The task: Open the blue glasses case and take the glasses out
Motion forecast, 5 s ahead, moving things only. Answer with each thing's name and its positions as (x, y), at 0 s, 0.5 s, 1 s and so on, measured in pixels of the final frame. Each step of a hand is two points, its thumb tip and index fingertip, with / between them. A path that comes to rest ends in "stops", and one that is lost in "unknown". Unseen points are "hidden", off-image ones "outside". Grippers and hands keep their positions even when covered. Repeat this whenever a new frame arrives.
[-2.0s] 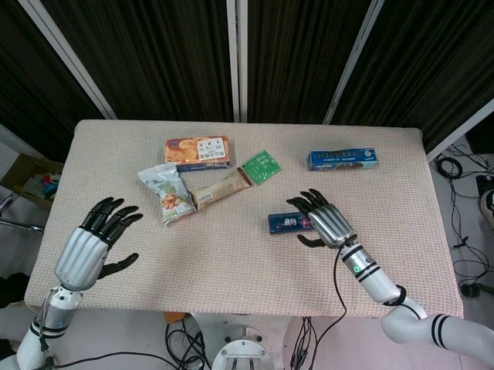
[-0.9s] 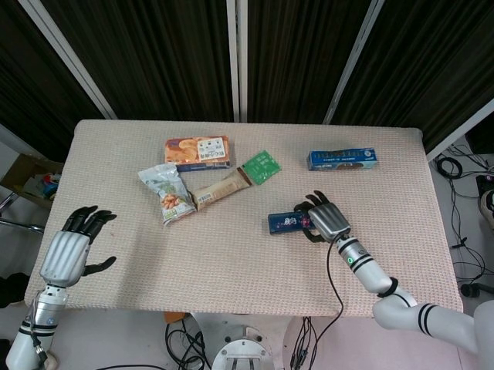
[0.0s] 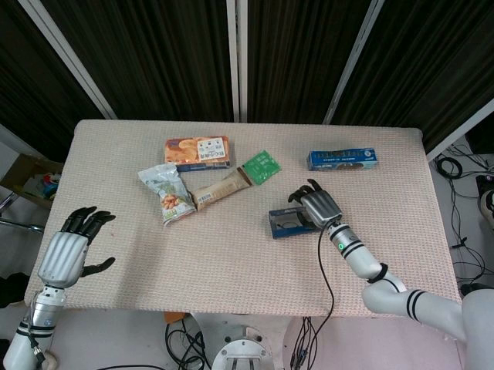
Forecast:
blue glasses case: (294, 221) (293, 213) (293, 213) (294, 221) (293, 230) (303, 230) (325, 232) (326, 231) (320, 232) (297, 231) (291, 229)
thin-framed glasses: (294, 225) (294, 225) (294, 225) (292, 231) hidden hidden (315, 235) (315, 235) (311, 233) (288, 223) (282, 218)
left robot hand: (115, 259)/(116, 217) (110, 260)/(110, 217) (115, 261)/(116, 218) (114, 263)/(114, 220) (110, 265)/(108, 222) stops
right robot hand: (299, 214)/(289, 201) (295, 200)/(282, 177) (320, 229)/(306, 219) (309, 241)/(294, 233) (278, 242)/(265, 233) (282, 235)/(268, 228) (312, 226)/(298, 212) (317, 233)/(302, 214) (307, 231)/(290, 212) (285, 218)/(270, 198) (283, 216)/(273, 201)

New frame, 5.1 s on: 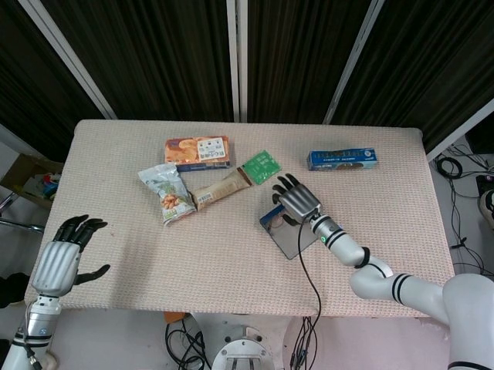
blue glasses case: (290, 228) (291, 228) (291, 228) (289, 225) (281, 220) (278, 217) (283, 211) stops
thin-framed glasses: (282, 217) (282, 217) (282, 217) (280, 215) (277, 215) (285, 236) (290, 234) (290, 234) (290, 234) (287, 236) (266, 246)
right robot hand: (283, 216)/(275, 203) (284, 214)/(277, 203) (284, 210)/(280, 203) (282, 208)/(279, 201) (277, 203)/(272, 193) (273, 201)/(266, 186) (283, 203)/(272, 183) (294, 229)/(287, 217) (292, 232)/(287, 224) (287, 232)/(284, 227) (267, 244)/(261, 236)

